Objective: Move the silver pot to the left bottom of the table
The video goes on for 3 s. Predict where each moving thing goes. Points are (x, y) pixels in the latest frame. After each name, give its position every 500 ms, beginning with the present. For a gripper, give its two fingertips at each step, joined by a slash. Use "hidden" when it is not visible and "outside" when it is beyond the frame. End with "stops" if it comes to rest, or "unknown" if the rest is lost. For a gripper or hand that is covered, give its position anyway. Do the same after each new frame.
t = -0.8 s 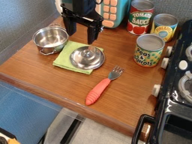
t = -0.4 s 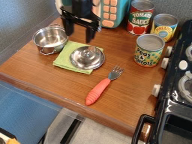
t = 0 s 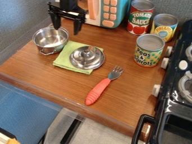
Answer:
silver pot: (51, 39) (50, 40) (47, 40) (41, 40) (35, 48) (24, 60) (16, 63)
black robot gripper: (57, 29)/(76, 34) (55, 37)/(71, 41) (56, 43)/(65, 45) (54, 42)/(59, 44) (48, 49)/(52, 51) (37, 63)/(42, 64) (30, 66)/(35, 68)

